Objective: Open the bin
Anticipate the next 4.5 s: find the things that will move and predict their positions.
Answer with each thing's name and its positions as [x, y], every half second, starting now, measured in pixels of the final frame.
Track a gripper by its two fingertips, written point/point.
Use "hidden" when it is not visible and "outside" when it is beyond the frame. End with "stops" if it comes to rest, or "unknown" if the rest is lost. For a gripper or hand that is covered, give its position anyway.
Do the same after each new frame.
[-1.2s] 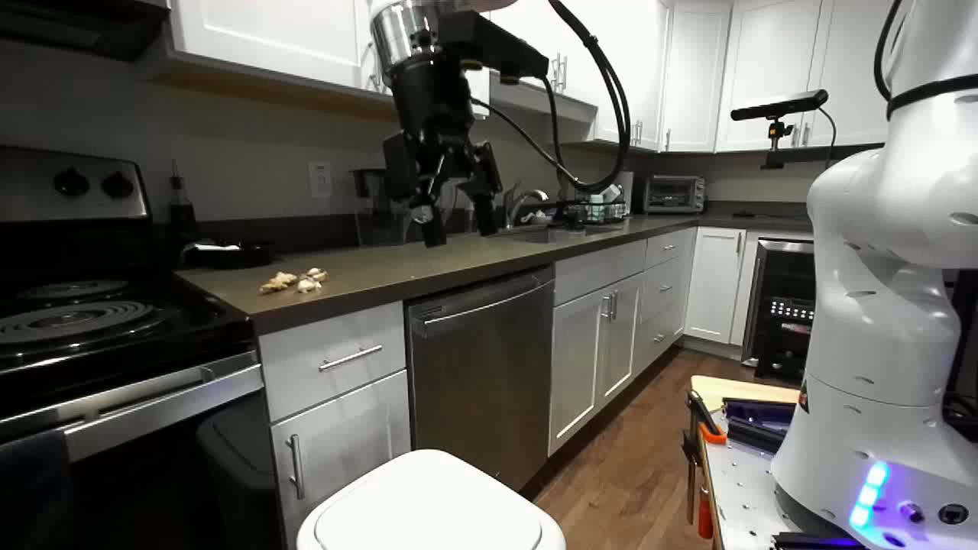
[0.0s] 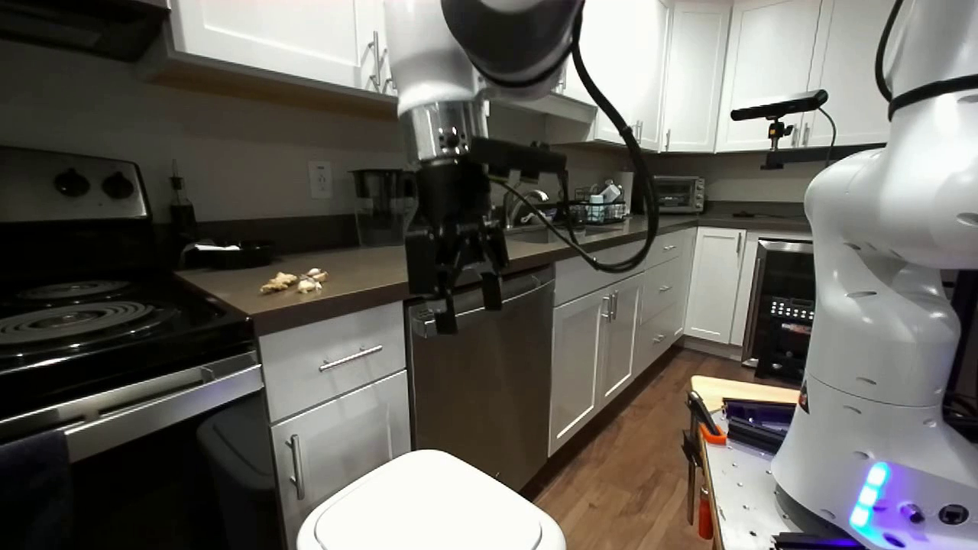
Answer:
white bin lid: [428, 515] [428, 515] [428, 515] [428, 515] [428, 515] [428, 515] [428, 515] [428, 515] [404, 485] [373, 449]
black robot gripper: [446, 333]/[494, 309] [473, 426]/[512, 393] [493, 510]/[517, 479] outside outside outside outside outside outside outside

